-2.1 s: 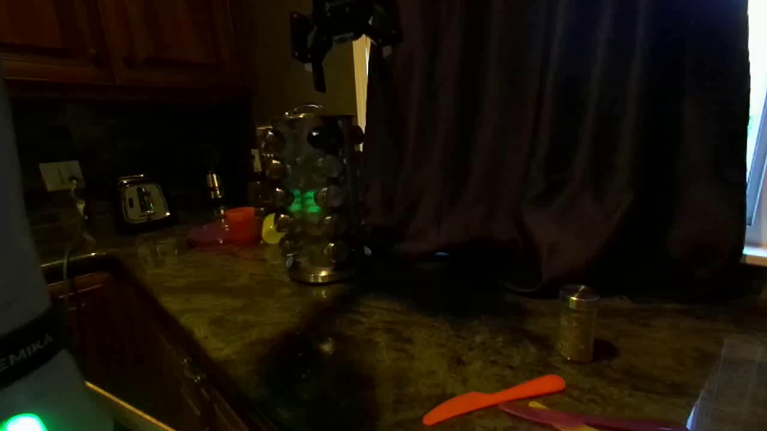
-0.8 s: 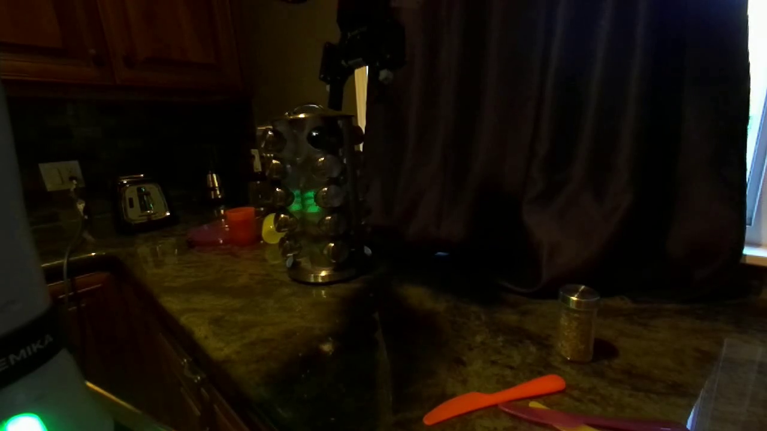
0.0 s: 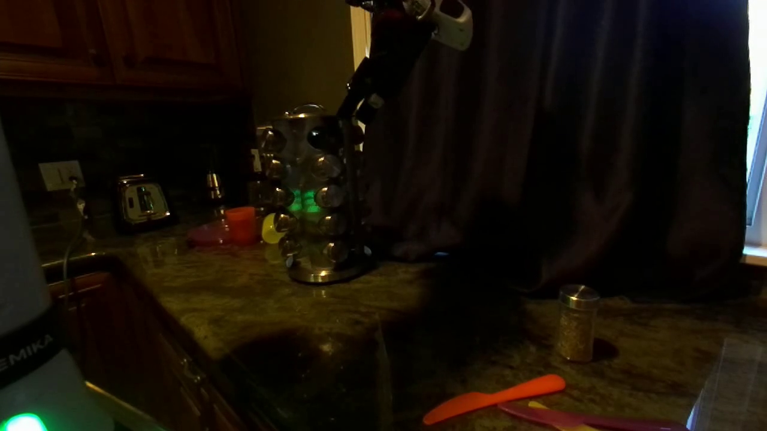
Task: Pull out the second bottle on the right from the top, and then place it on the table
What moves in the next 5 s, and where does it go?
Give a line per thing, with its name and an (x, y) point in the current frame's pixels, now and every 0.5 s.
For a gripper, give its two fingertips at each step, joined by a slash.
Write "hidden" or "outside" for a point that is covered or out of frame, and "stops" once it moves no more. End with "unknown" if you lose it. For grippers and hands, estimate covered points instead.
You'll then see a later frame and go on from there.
gripper: (362, 122)/(343, 119) (352, 120)/(354, 116) (361, 127)/(377, 123) (361, 127)/(377, 122) (360, 149)/(379, 145) (341, 165)/(368, 156) (321, 185)/(348, 171) (322, 188)/(349, 174) (323, 198)/(354, 183) (309, 198)/(342, 185) (304, 198)/(329, 188)

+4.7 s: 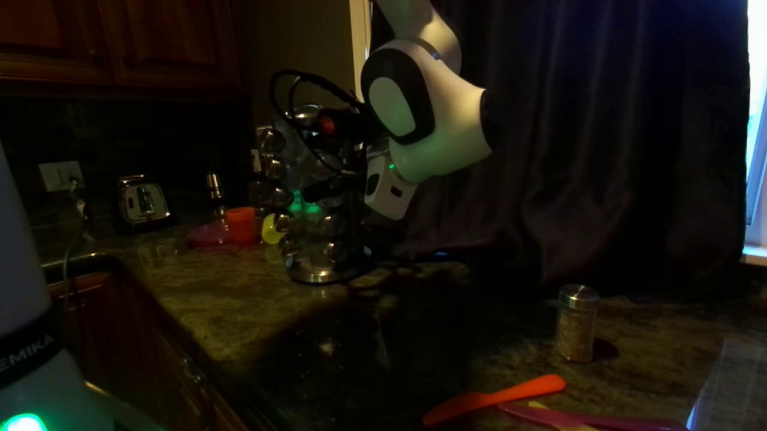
gripper: (305, 198)/(337, 185) (305, 199)/(325, 191) (305, 201)/(327, 192) (313, 202)/(335, 193) (317, 199)/(340, 190) (319, 198)/(343, 189) (321, 200)/(341, 192) (326, 200)/(344, 192) (331, 199)/(347, 192) (338, 199)/(355, 191) (341, 199)/(358, 190)

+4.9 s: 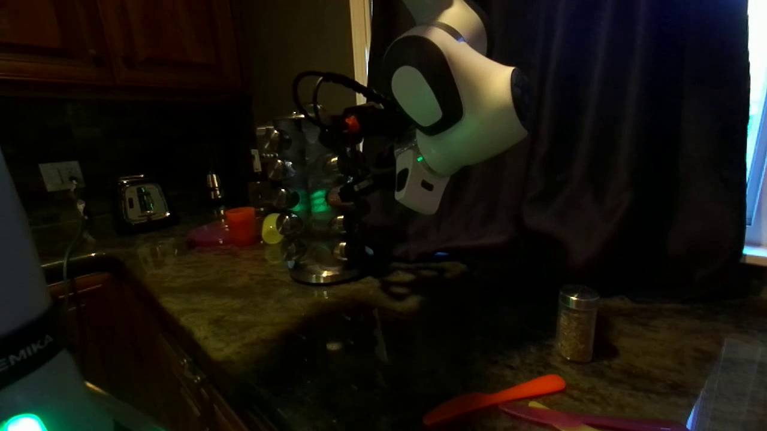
glass spice bottle with metal cap: (338, 194) (344, 194) (350, 194) (363, 203) (382, 221) (409, 251) (410, 252) (421, 253) (462, 264) (505, 275) (523, 278)
gripper: (341, 199)/(358, 191) (342, 199)/(359, 191) (348, 198)/(366, 190) (362, 198)/(380, 189) (387, 220)/(404, 209) (406, 241)/(423, 228) (405, 240)/(421, 226) (409, 240)/(425, 226) (454, 241)/(466, 224) (499, 270)/(508, 250) (514, 267)/(519, 248)

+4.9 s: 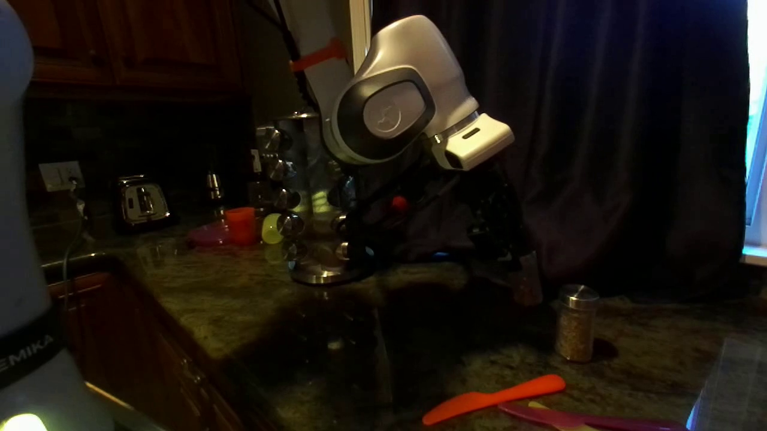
glass spice bottle with metal cap: (524, 278) (520, 282) (519, 285) (524, 288) (526, 292) (522, 297) (521, 301) (525, 308) stops
gripper: (513, 268)/(519, 248) (511, 270)/(516, 252) (509, 271)/(517, 255) (512, 273)/(523, 258) (517, 276)/(529, 261) (512, 282)/(526, 267) (509, 287)/(524, 272) (518, 294)/(534, 279) (511, 294)/(539, 266) (470, 272)/(493, 249) (418, 235)/(433, 221)

